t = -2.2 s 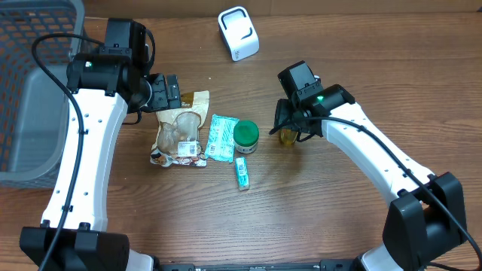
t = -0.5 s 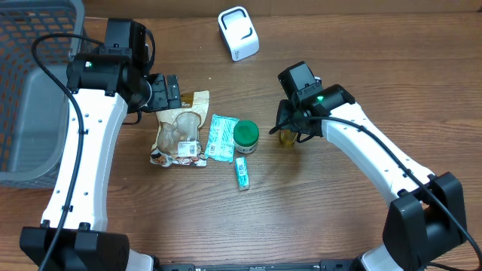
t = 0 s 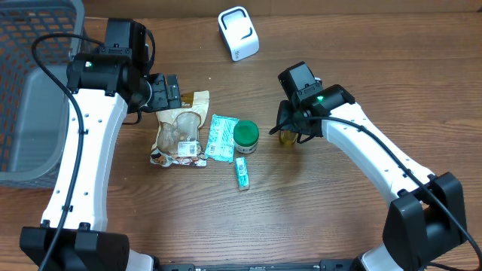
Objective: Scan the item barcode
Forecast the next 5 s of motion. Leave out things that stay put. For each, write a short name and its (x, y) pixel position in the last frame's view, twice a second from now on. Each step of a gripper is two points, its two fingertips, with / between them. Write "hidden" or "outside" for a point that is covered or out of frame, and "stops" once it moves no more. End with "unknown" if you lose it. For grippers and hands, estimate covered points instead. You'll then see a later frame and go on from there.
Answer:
bottle of yellow liquid: (290, 129) (290, 129) (290, 129) (293, 129) (282, 131) (271, 151) (272, 154) (272, 156) (274, 163) (279, 161) (304, 152)
robot's right gripper: (284, 121)/(305, 124) (282, 119)/(302, 122) (286, 119)/(299, 122) (297, 117)/(307, 120) (288, 118)/(294, 118) (285, 138)/(289, 140) (285, 140)/(289, 141) (285, 140)/(289, 141) (285, 151)/(289, 151) (287, 148)/(292, 148) (314, 139)/(323, 141)

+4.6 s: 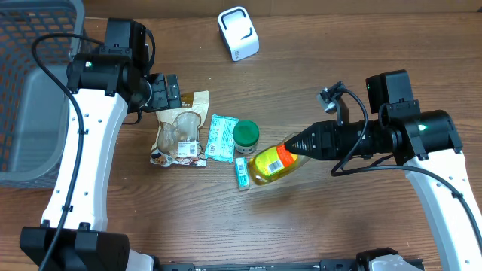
bottle of yellow liquid: (280, 160) (310, 151) (316, 154) (313, 146) stops
robot's right gripper: (290, 147)/(295, 146) (316, 138)/(325, 140) (319, 140)/(329, 143) (312, 135)/(323, 136) (312, 126)/(322, 128) (312, 133)/(322, 135) stops

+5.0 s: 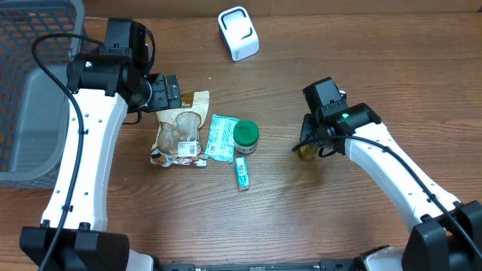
bottle of yellow liquid: (311, 145) (311, 143) (298, 67) (289, 52) (280, 36) (270, 23) (258, 16) (251, 19) (250, 20) (249, 23) (253, 21)
robot's right gripper: (312, 133)/(322, 135) (311, 130)/(321, 131) (297, 58)/(309, 57) (281, 61)/(292, 57) (277, 56)/(288, 50) (265, 26)/(275, 18) (250, 21)/(257, 13) (243, 23)/(250, 16) (242, 26)/(248, 18) (241, 28)/(247, 21) (246, 25)/(254, 19)

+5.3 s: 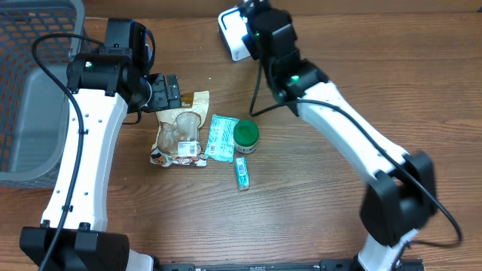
bottle of yellow liquid: hidden hidden (361, 117) (364, 127) (366, 133) stops
robot's right gripper: (261, 18)/(271, 13) (319, 64)/(330, 63) (365, 102)/(375, 105) (370, 118)/(380, 123) (362, 119)/(381, 128) (371, 103)/(397, 116) (322, 103)/(345, 106) (258, 122)/(288, 121) (246, 127)/(282, 124) (243, 126)/(279, 123) (240, 127)/(275, 127)

